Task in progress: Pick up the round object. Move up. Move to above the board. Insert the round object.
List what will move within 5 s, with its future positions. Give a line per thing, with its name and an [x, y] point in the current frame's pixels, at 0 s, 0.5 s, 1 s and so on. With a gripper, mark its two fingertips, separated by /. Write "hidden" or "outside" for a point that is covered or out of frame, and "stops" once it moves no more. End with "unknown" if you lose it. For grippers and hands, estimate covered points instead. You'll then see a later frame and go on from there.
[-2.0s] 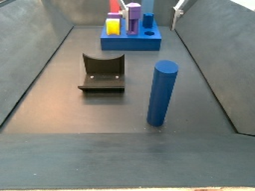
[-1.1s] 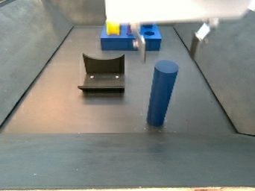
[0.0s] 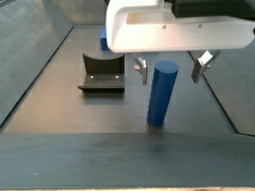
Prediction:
dark blue cylinder: [162, 93] [162, 93] [163, 92] [163, 92] [164, 91] [164, 91] [165, 91] [165, 91] [165, 91] [162, 90] [152, 79]
gripper: [148, 82]/[191, 81] [159, 85]/[178, 84] [159, 84]/[178, 84] [156, 82]/[175, 81] [156, 82]/[175, 82] [156, 83]/[175, 82] [156, 83]/[175, 82] [156, 83]/[175, 82] [156, 83]/[175, 82] [156, 83]/[175, 82] [138, 69]/[163, 69]

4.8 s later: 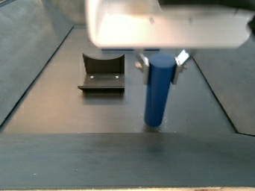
dark blue cylinder: [159, 90] [142, 63] [126, 42] [117, 45] [112, 46] [109, 46] [108, 46] [107, 46] [107, 46] [108, 45] [116, 30]
gripper: [147, 79]/[169, 80] [125, 45]/[157, 46] outside outside outside outside outside outside outside outside outside

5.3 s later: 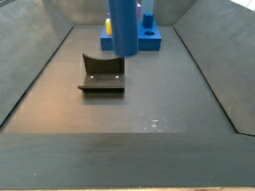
dark blue cylinder: [124, 14] [130, 4] hidden hidden hidden hidden [129, 1] [130, 2] [131, 3] stops

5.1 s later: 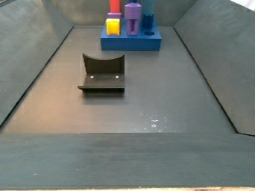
dark blue cylinder: [133, 4] [133, 4] [132, 4] [133, 4] [133, 4] [132, 4] [133, 4] [132, 4] [133, 5] [134, 7] [133, 11]
gripper: outside outside outside outside outside outside outside outside outside outside [128, 6]/[137, 6]

